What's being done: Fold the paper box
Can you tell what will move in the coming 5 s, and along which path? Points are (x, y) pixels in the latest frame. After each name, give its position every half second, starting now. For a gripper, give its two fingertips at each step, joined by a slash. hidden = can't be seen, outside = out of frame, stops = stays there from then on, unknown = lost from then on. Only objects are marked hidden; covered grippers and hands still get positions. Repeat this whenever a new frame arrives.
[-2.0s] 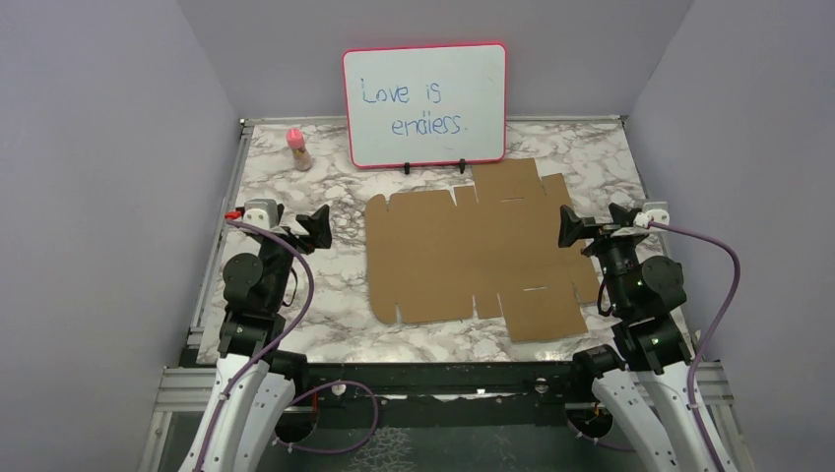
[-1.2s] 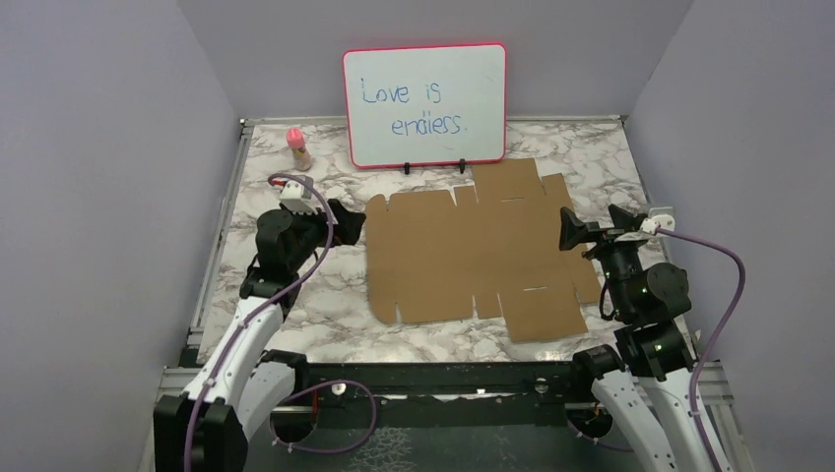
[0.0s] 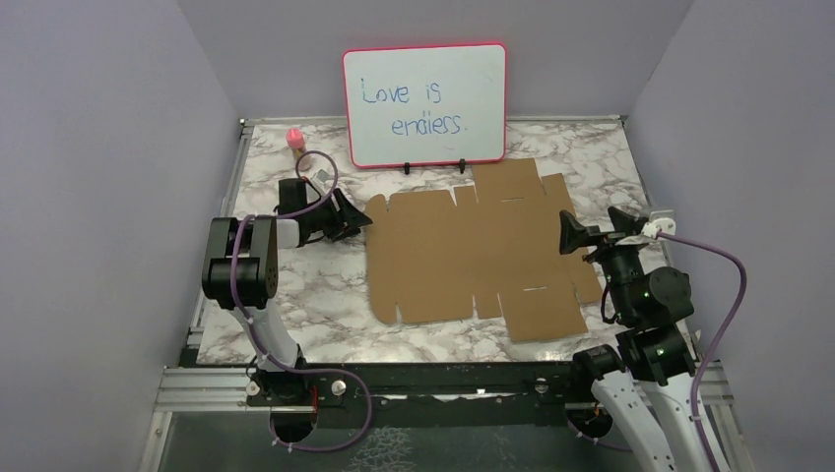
flat brown cardboard box blank: (479, 253) (481, 253) (473, 264) (464, 274) (463, 275) (463, 275) (464, 280) (462, 292) (461, 299) stops
robot's left gripper: (361, 228)/(371, 220) (372, 231)/(372, 231) (364, 247)/(364, 247) (349, 285)/(355, 278) (322, 243)/(344, 229) (383, 213)/(408, 211) (383, 234)/(407, 232) (369, 277)/(394, 272) (359, 237)/(384, 228) (383, 195)/(402, 191) (406, 205)/(412, 204)
robot's right gripper: (564, 209)/(608, 205) (562, 210)/(607, 205) (544, 212)/(584, 206) (513, 218)/(547, 218) (506, 213)/(539, 218) (508, 225)/(541, 230) (500, 238)/(532, 244) (486, 244)/(516, 248) (485, 225)/(515, 228) stops

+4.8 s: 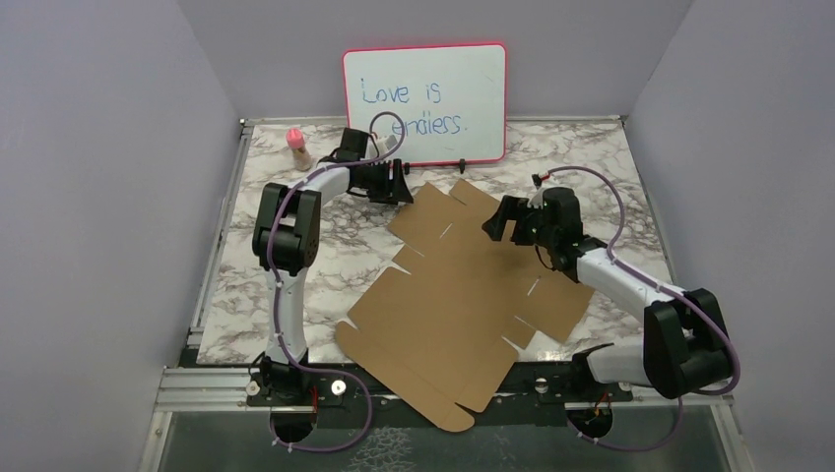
flat brown cardboard box blank: (461, 299) (452, 304) (443, 310) (439, 312) (437, 312) (437, 312) (437, 312) (438, 309) (442, 301) (446, 294) (447, 289)
robot's left gripper: (398, 201)/(411, 200) (406, 207)/(406, 207) (370, 232)/(370, 232) (333, 250)/(341, 246) (320, 210)/(345, 197) (349, 199)/(367, 188) (362, 208)/(372, 201) (377, 210)/(379, 209) (385, 205)/(385, 205) (389, 190)/(389, 190) (391, 192)/(393, 192)
robot's right gripper: (485, 224)/(515, 227) (486, 221)/(516, 222) (481, 219)/(510, 219) (471, 203)/(499, 203) (495, 189)/(522, 194) (502, 201)/(523, 208) (495, 215)/(505, 220) (496, 222)/(498, 223) (496, 213)/(497, 213) (489, 198)/(489, 197) (488, 198)/(490, 198)

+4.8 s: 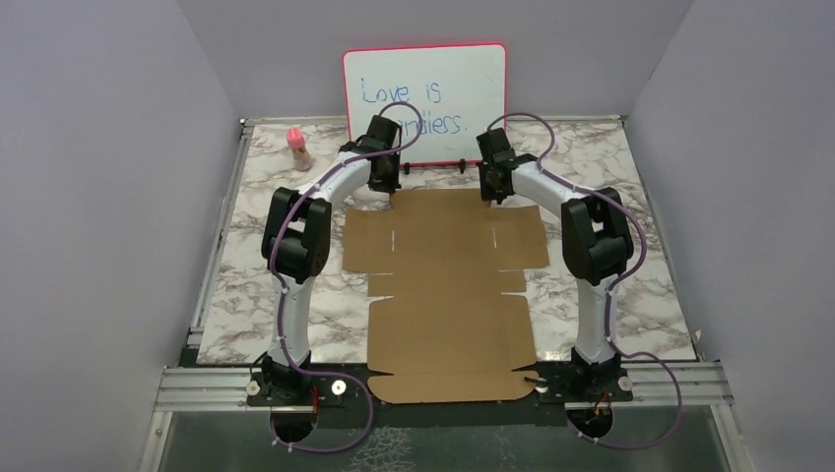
robot's left gripper: (393, 191)/(393, 191) (370, 195)/(394, 195) (338, 212)/(368, 205) (348, 271)/(374, 261) (364, 281)/(388, 271) (370, 281)/(391, 273) (374, 275)/(393, 266) (387, 265)/(406, 258) (377, 266)/(403, 259) (363, 283)/(381, 272) (371, 278)/(378, 274)
robot's right gripper: (489, 198)/(489, 198) (484, 202)/(494, 202) (490, 207)/(515, 208) (462, 246)/(483, 246) (456, 258)/(475, 258) (453, 256)/(471, 255) stops

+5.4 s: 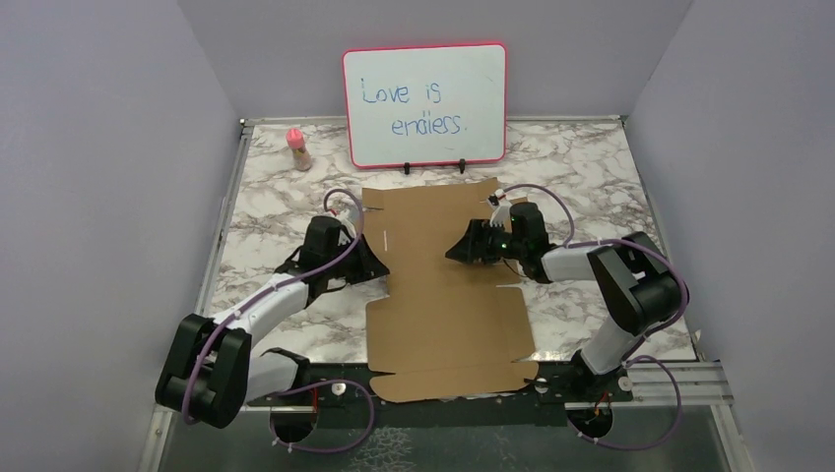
robot's left gripper: (386, 270)/(388, 269) (384, 268)/(391, 267) (374, 239)/(399, 238) (403, 257)/(428, 258) (408, 259)/(433, 261) (410, 258)/(435, 260) (413, 256)/(438, 258) (414, 256)/(440, 258) (366, 219)/(397, 215) (328, 220)/(355, 210) (342, 230)/(358, 223)
robot's right gripper: (446, 255)/(464, 253) (443, 255)/(463, 252) (463, 250)/(490, 247) (501, 260)/(532, 266) (496, 263)/(522, 269) (501, 273)/(518, 276) (494, 263)/(503, 265) (483, 264)/(494, 265) (487, 227)/(509, 228) (453, 225)/(472, 226) (432, 229)/(447, 232)

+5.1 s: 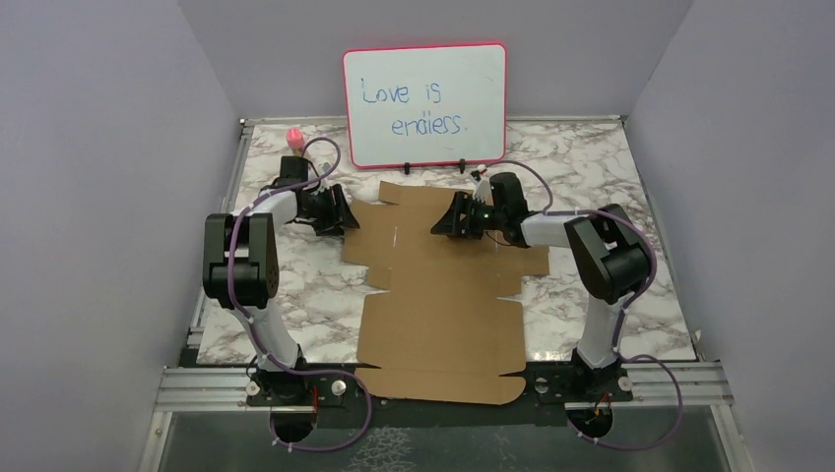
robot's left gripper: (344, 230)/(358, 225) (357, 225)/(357, 225) (371, 216)/(371, 216) (399, 214)/(399, 214) (409, 216)/(409, 216) (378, 203)/(390, 207) (385, 199)/(416, 205) (415, 226)/(441, 229) (416, 235)/(442, 236) stops
robot's right gripper: (432, 230)/(446, 233) (430, 232)/(444, 235) (428, 232)/(442, 235) (427, 231)/(442, 234) (426, 230)/(441, 234) (433, 228)/(455, 230) (501, 208)/(530, 215) (541, 232)/(565, 248) (536, 250)/(542, 255) (534, 242)/(534, 242) (520, 232)/(521, 232)

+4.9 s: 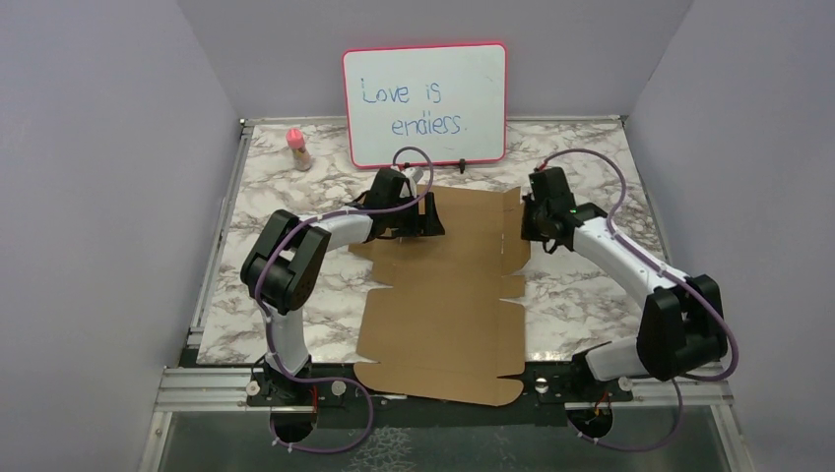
robot's left gripper: (419, 232)/(443, 232) (420, 233)/(444, 232) (420, 233)/(443, 232) (400, 226)/(427, 224) (393, 255)/(420, 253) (402, 257)/(428, 256) (404, 262)/(429, 261) (406, 261)/(431, 259) (410, 258)/(434, 257) (411, 257)/(435, 256) (374, 205)/(401, 201)
robot's right gripper: (525, 233)/(525, 233) (505, 233)/(506, 232) (495, 238)/(501, 236) (476, 208)/(503, 201) (450, 200)/(474, 189) (449, 197)/(468, 185) (444, 202)/(455, 192) (453, 199)/(456, 194) (450, 209)/(453, 204) (455, 204)/(457, 201) (454, 198)/(454, 197)

